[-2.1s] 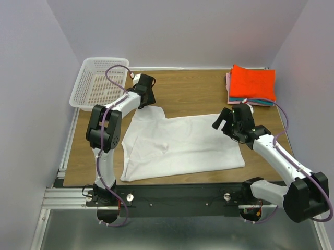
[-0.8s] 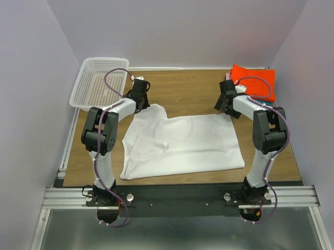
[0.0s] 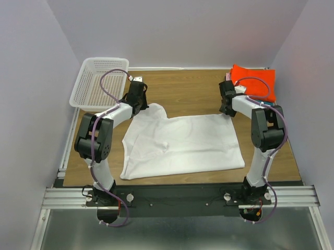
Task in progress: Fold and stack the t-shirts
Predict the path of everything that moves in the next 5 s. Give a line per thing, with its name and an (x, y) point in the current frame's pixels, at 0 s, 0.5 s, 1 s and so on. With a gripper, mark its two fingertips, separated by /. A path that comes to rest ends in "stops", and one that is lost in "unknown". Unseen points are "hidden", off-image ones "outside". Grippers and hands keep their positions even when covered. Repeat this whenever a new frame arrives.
white t-shirt: (178, 144) (178, 145) (179, 146) (182, 149) (183, 152) stops
robot's left gripper: (144, 104)/(144, 104) (144, 106)/(144, 106) (143, 111)/(143, 111) (138, 120)/(138, 120) (136, 129)/(136, 129) (135, 143)/(135, 143) (132, 151)/(143, 145) (130, 134)/(144, 127) (136, 136)/(149, 130) (134, 137)/(147, 131) (134, 134)/(147, 127)
robot's right gripper: (226, 112)/(232, 115) (229, 115)/(230, 116) (232, 117)/(232, 117) (234, 121)/(234, 121) (234, 123)/(234, 123) (234, 129)/(235, 129) (228, 133)/(243, 141) (180, 131)/(193, 127) (150, 149)/(156, 138) (155, 177)/(157, 164) (175, 141)/(190, 134)

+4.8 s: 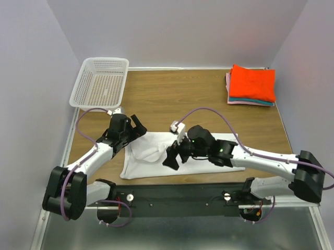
white t-shirt: (183, 154) (183, 154) (183, 147) (178, 138) (174, 133) (176, 128) stops
robot's left gripper: (132, 136)/(146, 129) (145, 146)/(159, 141) (148, 136)/(161, 130) (164, 98)/(178, 95) (177, 92)/(189, 90) (177, 82)/(189, 80) (156, 103)/(172, 101) (153, 162)/(168, 159) (156, 170)/(161, 168) (159, 170)/(159, 170) (159, 171)/(159, 171)
robot's right gripper: (163, 162)/(173, 148) (200, 127)/(216, 130) (202, 139)/(218, 143) (176, 179)/(189, 172) (175, 177)/(189, 168) (185, 144)/(202, 142) (187, 162)/(202, 161) (189, 171)/(204, 171) (188, 170)/(200, 171) (194, 173)/(195, 173) (197, 175)/(197, 175)

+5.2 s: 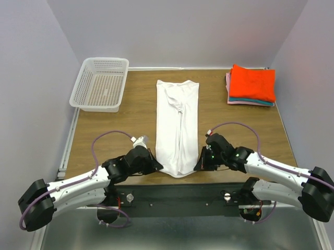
white t-shirt: (177, 128) (177, 114) (176, 110) stops
robot's left gripper: (162, 167)/(162, 167) (161, 128)/(161, 128) (160, 111)/(160, 111) (159, 110)/(159, 110) (156, 107)/(161, 106) (149, 103)/(163, 100) (157, 122)/(170, 119) (156, 125)/(169, 123) (154, 126)/(167, 123) (145, 128)/(159, 125) (136, 134)/(150, 130)
robot's right gripper: (195, 168)/(195, 168) (192, 134)/(192, 134) (194, 116)/(194, 116) (194, 116)/(194, 116) (192, 114)/(194, 115) (183, 108)/(197, 110) (171, 122)/(184, 122) (168, 109)/(181, 109) (172, 100)/(186, 99) (154, 118)/(166, 117) (150, 111)/(162, 110)

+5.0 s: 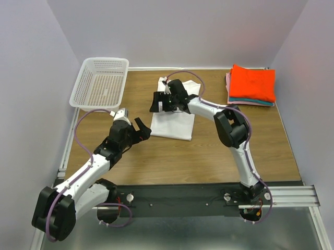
white t-shirt: (175, 109) (175, 109) (175, 109) (175, 109) (175, 109) (175, 112) (173, 125) (167, 131) (165, 129) (168, 125) (170, 121)
robot's left gripper: (136, 134)/(150, 130) (138, 136)/(152, 132) (146, 133)/(154, 131) (152, 131)/(152, 131) (152, 131)/(152, 131) (151, 133)/(151, 133) (143, 135)/(143, 135) (136, 127)/(136, 127) (139, 115)/(139, 115) (147, 103)/(147, 103) (156, 97)/(156, 97)
robot's right gripper: (150, 111)/(162, 110) (161, 105)/(175, 104) (182, 129)/(196, 130) (182, 133)/(197, 134) (183, 138)/(191, 139) (187, 140)/(187, 140) (180, 156)/(180, 156) (178, 156)/(178, 156) (181, 144)/(181, 144) (187, 130)/(187, 130) (192, 121)/(192, 121)

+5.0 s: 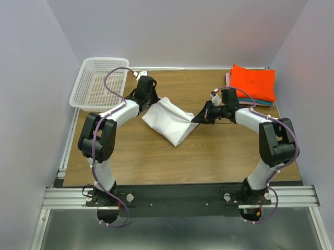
white t-shirt: (170, 121) (174, 119) (174, 119) (175, 120) (177, 125) (178, 130) stops
robot's left gripper: (156, 97)/(156, 97) (155, 94)/(166, 91) (153, 93)/(166, 91) (157, 109)/(169, 107) (157, 132)/(169, 130) (152, 120)/(165, 117) (165, 115)/(178, 114) (163, 112)/(175, 110) (159, 99)/(173, 98) (134, 119)/(149, 115) (129, 133)/(144, 128)
robot's right gripper: (192, 121)/(192, 121) (195, 115)/(199, 119) (186, 111)/(195, 115) (179, 116)/(190, 120) (182, 119)/(193, 121) (186, 119)/(198, 120) (183, 128)/(193, 130) (183, 135)/(194, 138) (187, 125)/(199, 126) (193, 125)/(208, 128) (190, 126)/(201, 128)

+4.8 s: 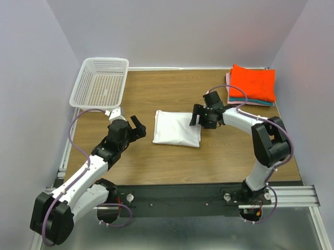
white t-shirt: (177, 129) (177, 127) (186, 121) (206, 102) (222, 88) (231, 77) (236, 71) (239, 69) (243, 72) (247, 78) (249, 80)
robot's left gripper: (130, 132)/(145, 127) (128, 133)/(143, 128) (125, 134)/(141, 128) (122, 134)/(137, 128) (120, 132)/(135, 124) (118, 129)/(134, 122) (118, 129)/(133, 121) (118, 128)/(134, 120) (120, 127)/(135, 119) (122, 127)/(137, 119) (123, 124)/(138, 117)
robot's right gripper: (190, 125)/(203, 127) (192, 126)/(194, 127) (202, 115)/(202, 115) (217, 92)/(217, 92) (229, 77)/(229, 77) (235, 65)/(235, 65) (242, 53)/(242, 53) (244, 52)/(244, 52) (253, 59)/(253, 59) (259, 68)/(259, 68) (264, 73)/(265, 73)

